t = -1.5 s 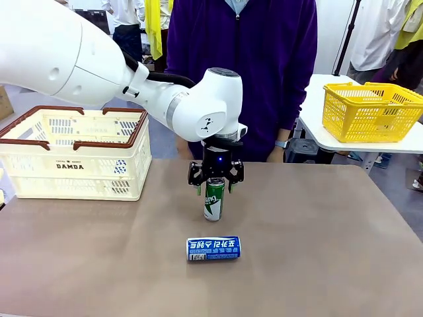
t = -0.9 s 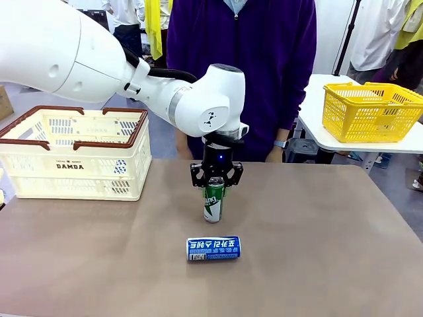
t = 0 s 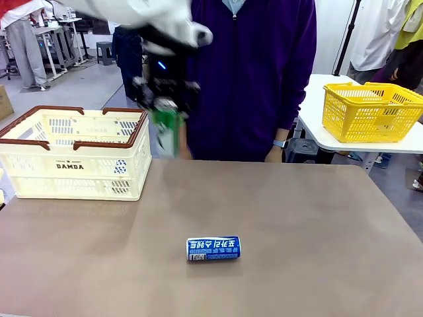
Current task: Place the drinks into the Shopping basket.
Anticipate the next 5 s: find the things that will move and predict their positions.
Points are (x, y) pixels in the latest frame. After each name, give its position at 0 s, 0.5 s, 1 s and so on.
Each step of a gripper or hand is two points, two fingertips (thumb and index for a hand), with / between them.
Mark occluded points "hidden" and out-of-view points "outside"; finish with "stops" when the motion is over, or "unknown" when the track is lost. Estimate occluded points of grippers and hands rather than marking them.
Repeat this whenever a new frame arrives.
green and white soda can: (167, 129) (114, 122) (62, 115) (59, 109) (61, 111) (80, 140) (87, 152) (96, 160) (109, 167) stops
green and white soda can: hidden hidden hidden hidden hidden hidden hidden (395, 75) (326, 110) (254, 130) (229, 124)
hand on the left: (192, 165)/(188, 173) (193, 164)/(189, 173) (194, 164)/(190, 173) (198, 165)/(193, 174) (200, 165)/(196, 175) (201, 164)/(197, 175) (203, 165)/(198, 175) (204, 165)/(200, 176) (204, 162)/(200, 172) (223, 147)/(223, 157) (228, 116)/(236, 129)
hand on the right: (264, 165)/(269, 174) (266, 165)/(271, 174) (268, 164)/(272, 174) (299, 131)/(302, 138) (337, 104)/(342, 107) (389, 103)/(404, 101) (387, 100)/(399, 98) (391, 71)/(406, 62) (323, 99)/(336, 104) (254, 114)/(253, 124) (231, 107)/(226, 117)
robot's left gripper: (180, 126)/(157, 124) (81, 94)/(58, 99) (67, 107)/(48, 117) (69, 102)/(48, 110) (71, 102)/(52, 101) (87, 138)/(70, 138) (94, 146)/(78, 146) (98, 140)/(71, 140) (95, 137)/(68, 138) (17, 119)/(6, 134) outside/(5, 151)

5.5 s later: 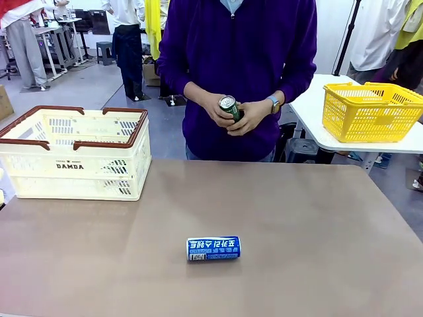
green and white soda can: (231, 111) (235, 120) (209, 133) (116, 183) (32, 227) (30, 230) stops
hand on the left: (228, 99)/(233, 116) (236, 108)/(235, 121) (214, 119)/(204, 125) (124, 171)/(101, 177) (56, 205)/(23, 209) (131, 150)/(95, 160) (201, 146)/(201, 156) (183, 156)/(180, 166) (172, 162)/(168, 171) outside outside
hand on the right: (238, 107)/(227, 129) (241, 117)/(228, 136) (268, 157)/(270, 167) (267, 163)/(273, 172) (260, 160)/(265, 167) (253, 163)/(258, 171) (248, 164)/(253, 172) (245, 163)/(251, 171) (244, 162)/(249, 170) outside (225, 6)/(218, 12)
robot's left gripper: outside outside outside (48, 88)/(39, 85) outside outside outside (71, 91)/(60, 88) (185, 177)/(183, 144) (194, 244)/(201, 212) (202, 238)/(208, 205)

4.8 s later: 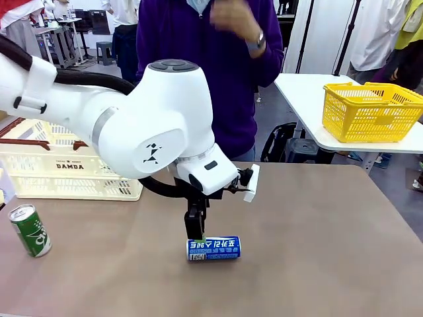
blue Pocari Sweat can: (213, 248) (213, 248) (213, 248) (213, 248) (213, 247) (211, 243) (199, 239) (163, 233) (149, 218) (113, 138) (78, 112)
hand on the right: (218, 7)/(211, 15) (235, 4)/(228, 9) (251, 2)/(245, 3) (263, 0)/(257, 0) (267, 0)/(261, 0) (266, 0)/(259, 0) (264, 0)/(257, 0) (242, 3)/(236, 4) (201, 13)/(188, 16) (202, 2)/(183, 5) (198, 0)/(182, 3)
robot's left gripper: (201, 238)/(207, 206) (211, 243)/(213, 211) (214, 263)/(214, 231) (215, 260)/(215, 230) (217, 263)/(216, 236) (217, 259)/(216, 244) (211, 256)/(210, 240) (167, 251)/(169, 232) (165, 257)/(168, 238) (131, 142)/(124, 137) (93, 117)/(80, 119)

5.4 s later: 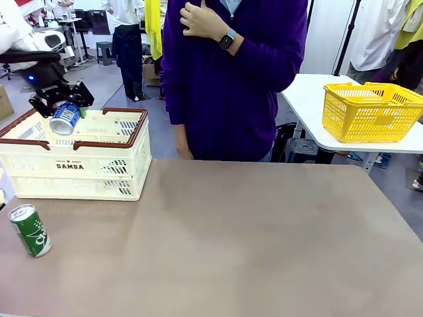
blue Pocari Sweat can: (65, 118) (78, 117) (83, 123) (84, 134) (85, 145) (85, 161) (86, 177) (85, 181) stops
hand on the left: (194, 162)/(189, 171) (195, 161)/(190, 171) (192, 150)/(188, 161) (186, 132)/(184, 146) (181, 120)/(181, 136) (181, 133)/(182, 145) (182, 145)/(182, 153) (183, 153)/(182, 159) (185, 154)/(184, 161) (197, 161)/(192, 169) (194, 161)/(189, 170)
hand on the right: (204, 0)/(186, 5) (194, 0)/(177, 1) (212, 29)/(199, 31) (248, 78)/(241, 83) (278, 117)/(275, 124) outside outside outside outside (272, 138)/(273, 147) (265, 161)/(270, 167)
robot's left gripper: (87, 120)/(73, 123) (94, 117)/(81, 120) (101, 129)/(89, 131) (96, 145)/(83, 148) (99, 149)/(86, 151) (102, 143)/(79, 148) (104, 139)/(79, 144) (89, 101)/(67, 119) (10, 62)/(25, 100) (7, 93)/(30, 126) (2, 85)/(25, 120)

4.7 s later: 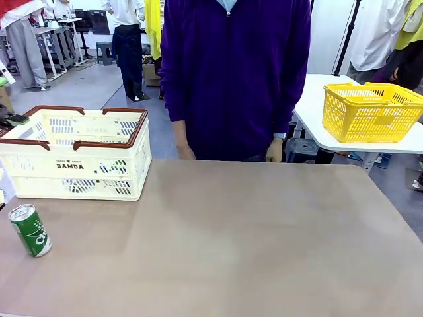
robot's left gripper: (2, 86)/(25, 120) (3, 86)/(25, 120) (6, 76)/(21, 107) outside outside outside outside (39, 191)/(6, 186) (37, 213)/(3, 210) (38, 226)/(4, 222) (37, 231)/(5, 229)

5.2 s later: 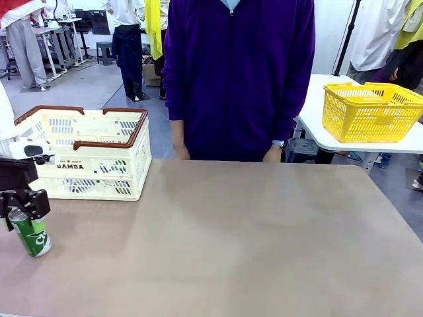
green and white soda can: (30, 232) (34, 229) (25, 217) hidden (28, 85) (30, 92) (45, 117) (62, 144) (67, 153) (77, 155) (85, 165)
robot's left gripper: (36, 232)/(9, 230) (36, 229)/(17, 227) outside outside (30, 86)/(12, 85) (29, 84)/(11, 84) (51, 116)/(35, 115) (66, 142)/(50, 141) (71, 150)/(55, 148) (74, 144)/(50, 142) (55, 127)/(28, 129)

